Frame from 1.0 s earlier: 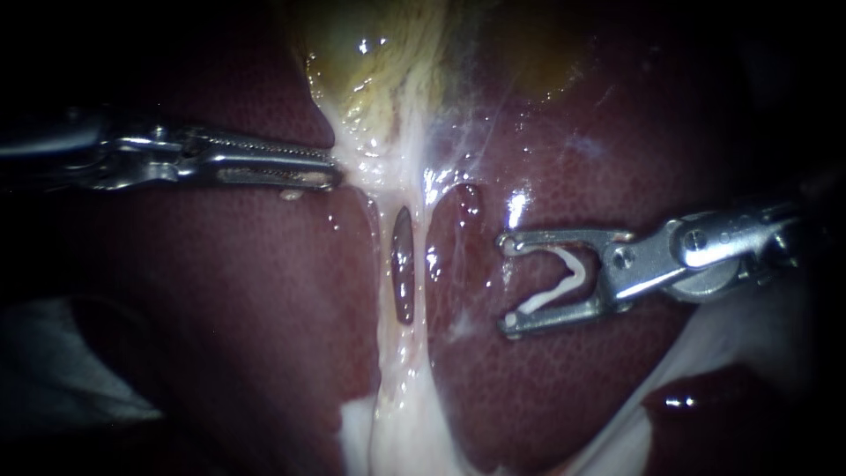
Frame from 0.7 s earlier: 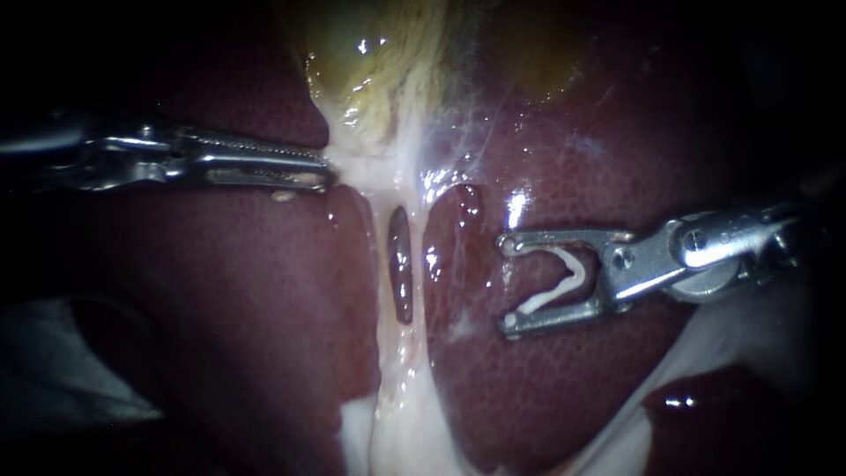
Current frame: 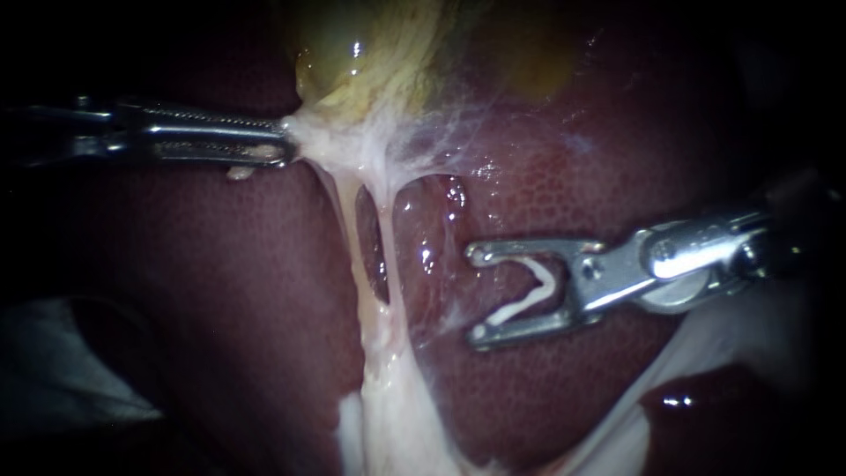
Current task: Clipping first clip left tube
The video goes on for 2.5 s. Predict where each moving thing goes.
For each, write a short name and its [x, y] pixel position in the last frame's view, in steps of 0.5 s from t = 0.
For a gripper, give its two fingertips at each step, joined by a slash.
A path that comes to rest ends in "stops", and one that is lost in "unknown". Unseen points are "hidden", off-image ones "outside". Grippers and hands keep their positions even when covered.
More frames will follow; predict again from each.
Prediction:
white surgical clip: [520, 291] [428, 317] [414, 312] [393, 316] [366, 338] [361, 361]
right gripper: [472, 253]/[473, 337] [389, 283]/[381, 360] [378, 280]/[370, 353] [344, 284]/[349, 357] [319, 309]/[326, 385] [311, 348]/[316, 393]

